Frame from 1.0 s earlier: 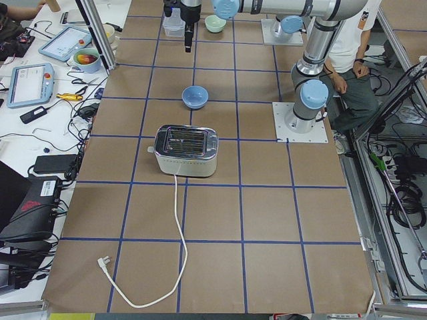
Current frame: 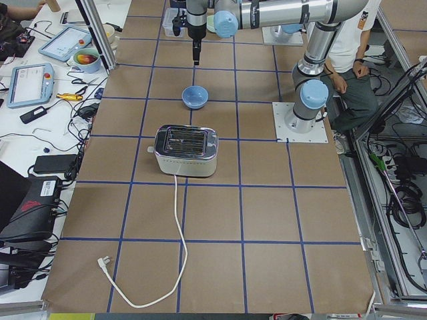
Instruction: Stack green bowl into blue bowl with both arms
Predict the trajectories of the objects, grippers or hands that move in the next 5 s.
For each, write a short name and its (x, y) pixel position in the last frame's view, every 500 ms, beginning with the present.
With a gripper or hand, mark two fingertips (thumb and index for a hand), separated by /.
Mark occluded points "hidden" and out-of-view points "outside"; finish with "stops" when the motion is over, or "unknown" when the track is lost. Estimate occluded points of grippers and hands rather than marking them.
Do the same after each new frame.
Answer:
blue bowl: (195, 97) (195, 97) (195, 97) (197, 85) (199, 72) (199, 66) (199, 64) stops
green bowl: (216, 23) (216, 23) (216, 23) (216, 23) (216, 23) (216, 23) (216, 23) (216, 23) (214, 23) (211, 22) (202, 25)
left gripper: (196, 65)/(196, 61) (200, 88)/(201, 83) (201, 97)/(202, 93) (200, 83)/(201, 79) (200, 67)/(200, 65) (197, 60)/(197, 57) (192, 56)/(192, 52) (188, 52)/(187, 47) (188, 50)/(188, 45) (190, 49)/(191, 45) (192, 51)/(193, 46)
right gripper: outside outside outside outside outside outside outside (215, 19)/(215, 16) (213, 18)/(213, 15) (210, 16)/(210, 14) (202, 18)/(202, 16)
hand on the right: (356, 73)/(360, 77) (356, 73)/(360, 77) (356, 73)/(360, 77) (359, 65)/(363, 69) (363, 56)/(366, 60) outside outside outside outside outside (399, 30)/(403, 38)

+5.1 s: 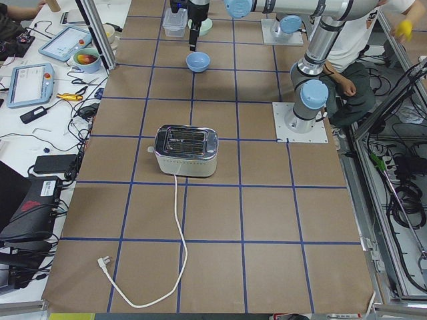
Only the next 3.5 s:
green bowl: (201, 25) (200, 39) (199, 53) (198, 58) stops
right gripper: (201, 19)/(201, 17) (200, 32)/(200, 30) (199, 45)/(199, 42) (198, 46)/(199, 44) (198, 42)/(199, 39) (198, 38)/(199, 34) stops

